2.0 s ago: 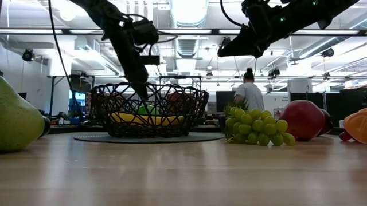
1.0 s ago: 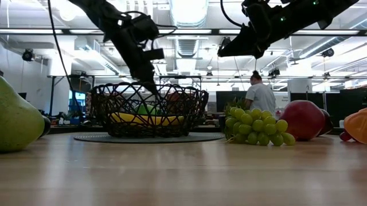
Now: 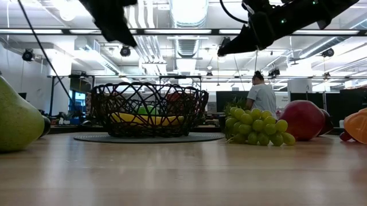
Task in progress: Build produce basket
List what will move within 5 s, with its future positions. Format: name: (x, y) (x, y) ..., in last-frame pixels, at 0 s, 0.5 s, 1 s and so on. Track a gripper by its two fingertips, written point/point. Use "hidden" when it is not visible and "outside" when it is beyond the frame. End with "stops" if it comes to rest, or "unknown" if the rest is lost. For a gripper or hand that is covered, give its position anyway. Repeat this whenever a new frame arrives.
dark avocado: (38, 126) (38, 126) (38, 126) (38, 126) (39, 126) (40, 126) (42, 126) (50, 126) (65, 126) (71, 126) (71, 126)
robot's left gripper: (135, 45)/(135, 45) (53, 70)/(53, 70) (39, 95)/(39, 95) (29, 104)/(38, 109) (23, 111)/(32, 120) (29, 116)/(39, 125) (32, 118)/(41, 127) (28, 120)/(35, 125) (47, 111)/(53, 115) (67, 102)/(76, 103) (67, 110)/(73, 117)
robot's right gripper: (219, 52)/(219, 52) (213, 33)/(213, 33) (220, 22)/(220, 22) (224, 20)/(224, 20) (225, 21)/(225, 21) stops

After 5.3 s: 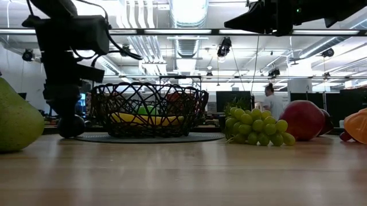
dark avocado: (71, 126) (72, 113) (72, 100) (73, 88) (106, 52) (132, 71) (124, 104) (124, 113) (124, 116) stops
robot's left gripper: (73, 116)/(71, 124) (70, 122)/(69, 130) (69, 118)/(68, 125) (74, 87)/(74, 88) (116, 40)/(118, 34) (133, 77)/(135, 77) (123, 101)/(124, 103) (123, 100)/(124, 102) (143, 73)/(143, 74) (154, 42)/(158, 42) (154, 42)/(158, 42)
robot's right gripper: (225, 24)/(225, 24) (225, 24)/(225, 24) (225, 24)/(225, 24) (225, 25)/(225, 25) (225, 25)/(225, 25) (225, 25)/(225, 25) (225, 25)/(225, 25) (225, 25)/(225, 25) (228, 37)/(228, 37) (232, 52)/(232, 52) (277, 62)/(274, 64)

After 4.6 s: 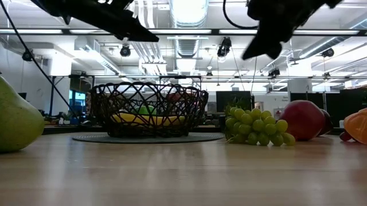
red pomegranate: (302, 120) (302, 120) (302, 120) (302, 120) (302, 120) (308, 120) (312, 119) (300, 108) (249, 74) (202, 64) (177, 79)
robot's left gripper: (153, 41)/(157, 40) (155, 43)/(158, 43) (154, 43)/(158, 42) (154, 43)/(158, 42) (154, 43)/(158, 42) (154, 43)/(158, 42) (154, 43)/(158, 42) (154, 43)/(158, 42) (154, 41)/(159, 39) (146, 33)/(152, 31) (132, 28)/(140, 25)
robot's right gripper: (245, 57)/(245, 57) (283, 63)/(275, 66) (313, 89)/(289, 89) (322, 94)/(292, 93) (323, 108)/(290, 106) (322, 125)/(289, 120) (322, 130)/(293, 125) (301, 118)/(282, 112) (231, 52)/(233, 56) (183, 35)/(190, 39) (166, 75)/(174, 76)

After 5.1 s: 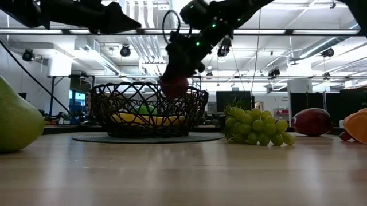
red pomegranate: (174, 85) (177, 101) (172, 109) (166, 114) stops
robot's left gripper: (131, 29)/(140, 27) (131, 31)/(139, 29) (131, 32)/(140, 30) (131, 32)/(140, 30) (131, 34)/(140, 32) (135, 39)/(143, 37) (151, 43)/(159, 42) (168, 68)/(168, 68) (165, 97)/(165, 97) (167, 100)/(167, 100) (169, 86)/(169, 86)
robot's right gripper: (164, 80)/(173, 81) (165, 94)/(176, 93) (166, 84)/(178, 84) (178, 58)/(185, 61) (215, 60)/(217, 60) (226, 65)/(226, 65) (227, 69)/(227, 70) (224, 73)/(225, 73) stops

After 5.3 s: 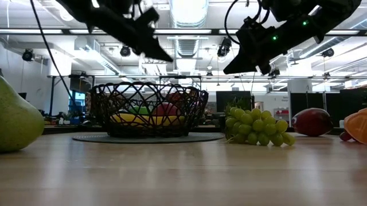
bunch of green grapes: (257, 127) (257, 127) (257, 127) (257, 127) (254, 124) (251, 110) (242, 85) (214, 35) (183, 41) (167, 80) (169, 94)
robot's left gripper: (171, 61)/(171, 61) (165, 45)/(165, 45) (165, 44)/(165, 44) (165, 44)/(165, 44) (165, 44)/(165, 44) (165, 45)/(165, 45) (153, 41)/(153, 41) (144, 29)/(144, 29) (135, 27)/(135, 27) (130, 23)/(130, 23) (130, 24)/(130, 24)
robot's right gripper: (224, 72)/(224, 72) (217, 55)/(218, 58) (265, 73)/(262, 79) (254, 109)/(255, 110) (258, 135)/(258, 133) (256, 120)/(256, 120) (248, 81)/(247, 81) (220, 27)/(220, 28) (184, 41)/(184, 41) (168, 78)/(168, 77) (166, 89)/(166, 87)

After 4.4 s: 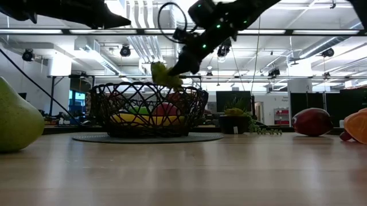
bunch of green grapes: (166, 77) (168, 91) (170, 105) stops
robot's left gripper: (130, 24)/(130, 24) (130, 23)/(130, 23) (130, 24)/(130, 24) (131, 25)/(131, 25) (132, 28)/(132, 28) (134, 30)/(134, 30) stops
robot's right gripper: (170, 74)/(170, 73) (165, 87)/(165, 86) (166, 85)/(167, 81) (177, 71)/(177, 71) (215, 66)/(215, 66) (260, 89)/(260, 89) (298, 90)/(299, 89) (302, 94)/(309, 87) (317, 103)/(310, 96) (314, 116)/(308, 108) (311, 129)/(306, 120)

